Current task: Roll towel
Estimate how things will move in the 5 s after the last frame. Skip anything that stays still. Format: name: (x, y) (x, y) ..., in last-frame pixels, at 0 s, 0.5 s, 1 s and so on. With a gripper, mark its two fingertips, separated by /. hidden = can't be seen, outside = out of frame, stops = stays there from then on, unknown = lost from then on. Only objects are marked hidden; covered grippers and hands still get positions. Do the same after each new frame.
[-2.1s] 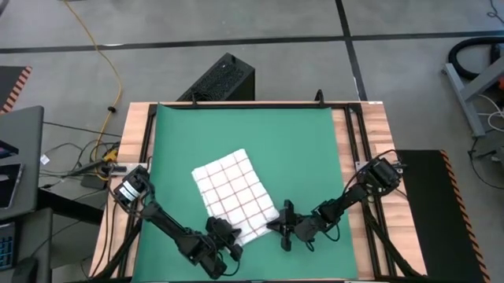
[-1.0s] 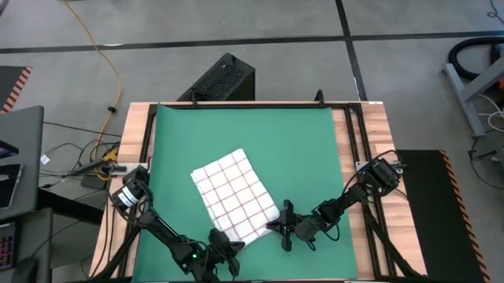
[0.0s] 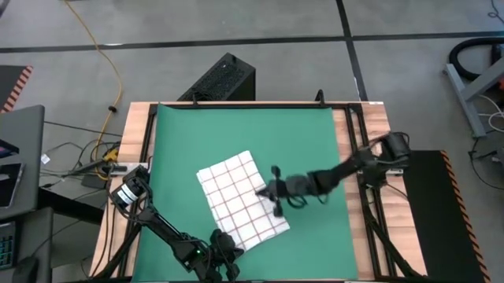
white checkered towel: (242, 202) (240, 203) (239, 203) (237, 204) (237, 204) (237, 204) (235, 199) (235, 194) stops
robot's left gripper: (238, 251)/(238, 251) (236, 252)/(236, 252) (229, 254)/(229, 254) (225, 252)/(225, 252) (225, 252)/(225, 252) (224, 252)/(224, 252) (218, 242)/(218, 242) (219, 234)/(219, 234) (220, 235)/(220, 235) (221, 234)/(221, 234) (218, 227)/(220, 230)
robot's right gripper: (255, 196)/(255, 194) (252, 175)/(252, 173) (252, 172)/(252, 171) (247, 158)/(247, 157) (247, 159)/(247, 158) (244, 151)/(244, 150) (249, 204)/(249, 203) (246, 226)/(245, 225) (246, 234)/(246, 233) (247, 233)/(247, 232) (247, 230)/(247, 229)

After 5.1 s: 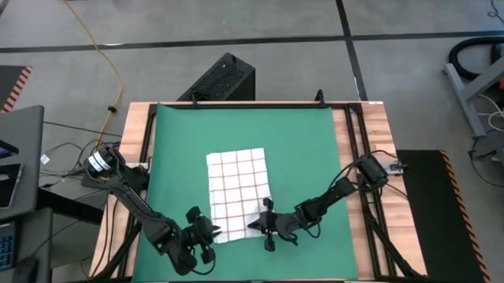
robot's left gripper: (221, 229)/(222, 232) (227, 226)/(228, 230) (227, 235)/(227, 239) (224, 244)/(221, 254) (221, 236)/(216, 246) (221, 232)/(216, 240) (221, 227)/(215, 235) (221, 229)/(215, 236) (224, 231)/(219, 236) (223, 234)/(222, 234) (225, 234)/(225, 234)
robot's right gripper: (248, 229)/(248, 228) (243, 237)/(243, 236) (247, 237)/(247, 236) (254, 234)/(252, 227) (279, 230)/(272, 220) (280, 233)/(272, 225) (280, 232)/(271, 226) (277, 229)/(268, 222) (276, 230)/(268, 223) (274, 228)/(271, 224) (276, 234)/(276, 233)

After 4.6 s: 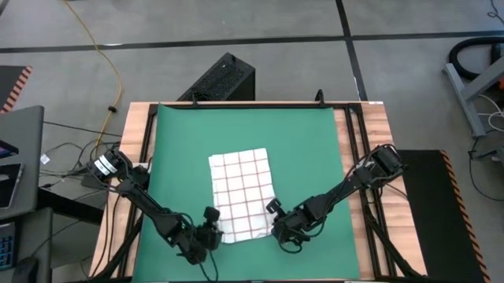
white checkered towel: (243, 196) (248, 198) (251, 200) (250, 198) (248, 189) (248, 186) (248, 182) (248, 179) stops
robot's left gripper: (224, 234)/(224, 234) (224, 234)/(224, 234) (224, 238)/(224, 238) (227, 234)/(227, 234) (226, 227)/(226, 227) (225, 224)/(225, 224) (226, 219)/(226, 219) (223, 213)/(223, 213) (219, 211)/(222, 215) (241, 213)/(241, 214) (242, 208)/(242, 208)
robot's right gripper: (274, 227)/(273, 225) (277, 234)/(276, 234) (279, 237)/(278, 236) (278, 232)/(278, 232) (278, 221)/(278, 220) (279, 213)/(279, 212) (279, 207)/(280, 206) (280, 200)/(281, 199) stops

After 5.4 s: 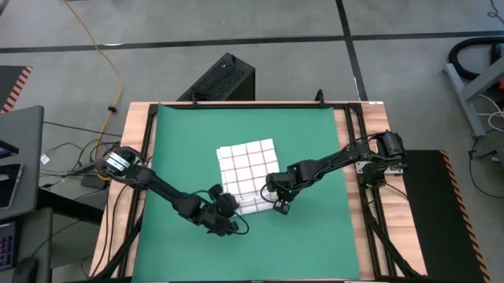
robot's right gripper: (280, 199)/(281, 198) (285, 195)/(286, 189) (284, 196)/(283, 187) (284, 209)/(280, 201) (281, 201)/(278, 195) (284, 200)/(282, 193) (289, 209)/(284, 203) (288, 205)/(281, 194) (287, 203)/(280, 192) (285, 197)/(284, 195) (284, 203)/(284, 202)

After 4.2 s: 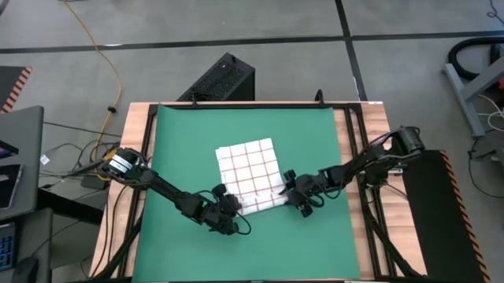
white checkered towel: (251, 178) (251, 180) (250, 182) (251, 186) (252, 193) (248, 198) (244, 200) (240, 199) (236, 198) (234, 198) (231, 201)
robot's left gripper: (235, 208)/(235, 208) (237, 213)/(237, 213) (237, 218)/(237, 218) (238, 213)/(238, 213) (236, 220)/(236, 220) (239, 232)/(239, 232) (238, 240)/(238, 240) (240, 238)/(240, 238) (241, 238)/(241, 238) (242, 236)/(242, 236) (244, 256)/(244, 256)
robot's right gripper: (287, 202)/(282, 192) (285, 198)/(285, 197) (284, 206)/(283, 205) (286, 211)/(285, 209) (288, 219)/(288, 218) (285, 206)/(285, 205) (280, 204)/(280, 203) (275, 197)/(275, 196) (271, 195)/(272, 194) stops

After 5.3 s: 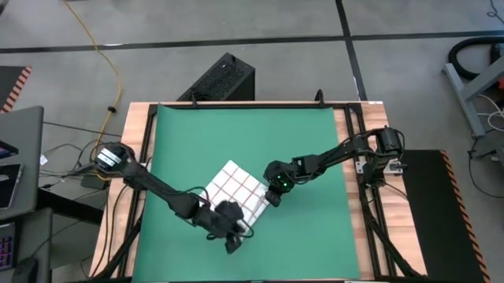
robot's left gripper: (246, 234)/(246, 234) (245, 230)/(245, 230) (242, 227)/(242, 227) (234, 229)/(234, 229) (231, 230)/(231, 230) (230, 232)/(230, 232) (226, 231)/(226, 231) (223, 230)/(223, 230) (222, 229)/(222, 229) (220, 229)/(220, 229) (216, 214)/(216, 214)
robot's right gripper: (268, 193)/(268, 192) (268, 193)/(268, 192) (268, 193)/(268, 192) (268, 193)/(269, 192) (265, 189)/(266, 186) (265, 193)/(263, 186) (259, 198)/(256, 193) (258, 198)/(255, 192) (247, 191)/(245, 185) (248, 182)/(246, 177) (258, 183)/(257, 178)

